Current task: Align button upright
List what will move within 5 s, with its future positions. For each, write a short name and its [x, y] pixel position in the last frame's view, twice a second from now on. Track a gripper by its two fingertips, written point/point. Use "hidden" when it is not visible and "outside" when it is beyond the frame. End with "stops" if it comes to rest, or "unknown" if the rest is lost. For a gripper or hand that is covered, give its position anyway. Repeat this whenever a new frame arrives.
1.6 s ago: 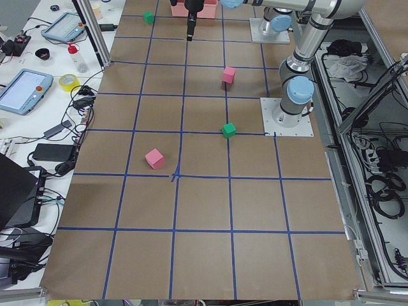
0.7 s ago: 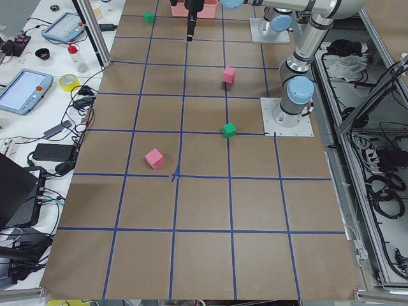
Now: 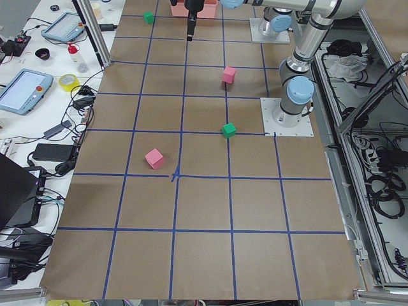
robot's right gripper: outside outside outside outside outside outside [197, 4]/outside [194, 9]/[192, 1] [194, 9]/[192, 4] [194, 6]/[193, 3] outside

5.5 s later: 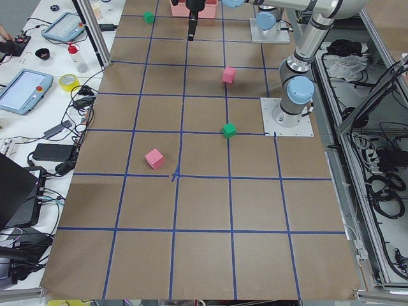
yellow-capped push button: hidden [174, 24] [174, 36] [173, 56] [173, 63] [173, 66] stops
robot's left gripper: [191, 41]/[192, 29] [192, 41]/[193, 29] [192, 42]/[193, 29] [192, 42]/[193, 29] [192, 42]/[193, 29] [192, 42]/[193, 29] [199, 45]/[199, 33] [202, 50]/[202, 38] [197, 56]/[196, 44] [193, 63]/[192, 52] [190, 65]/[190, 55]
robot's right gripper: outside [176, 18]/[176, 14] [174, 49]/[173, 46] [175, 61]/[173, 58] [174, 66]/[173, 63] [174, 68]/[172, 65] [174, 64]/[171, 56] [179, 40]/[176, 31] [191, 7]/outside outside outside

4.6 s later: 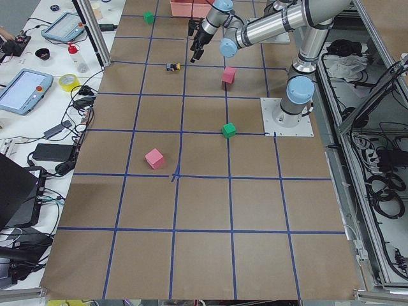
robot's left gripper: [191, 63]/[191, 52] [189, 67]/[190, 57] [184, 71]/[184, 60] [186, 71]/[186, 60] [184, 68]/[184, 58] [181, 68]/[181, 59] [178, 70]/[178, 61] [177, 73]/[177, 64] [177, 72]/[177, 64] stops

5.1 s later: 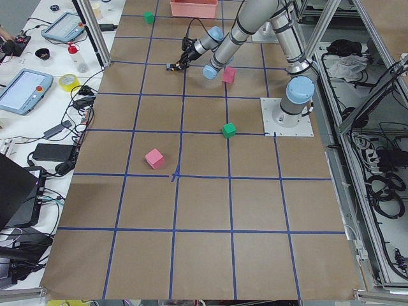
yellow-capped push button: [173, 67] [168, 63] [171, 57] [176, 54] [180, 54] hidden hidden hidden hidden hidden hidden
robot's left gripper: [175, 69]/[176, 64] [172, 67]/[172, 63] [174, 59]/[173, 54] [183, 53]/[179, 49] [187, 46]/[181, 43] [186, 49]/[180, 47] [188, 54]/[181, 53] [188, 56]/[182, 55] [188, 58]/[182, 56] [188, 61]/[179, 58] [187, 51]/[173, 46]

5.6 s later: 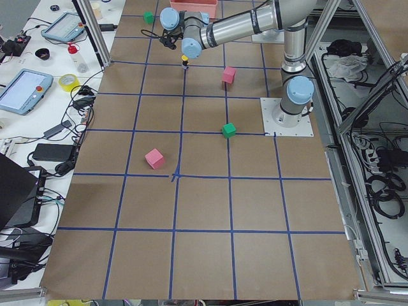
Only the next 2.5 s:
robot's left gripper: [187, 41]/[174, 31] [183, 59]/[179, 45] [181, 62]/[181, 49] [183, 42]/[183, 30] [189, 35]/[189, 23] [187, 37]/[187, 25]

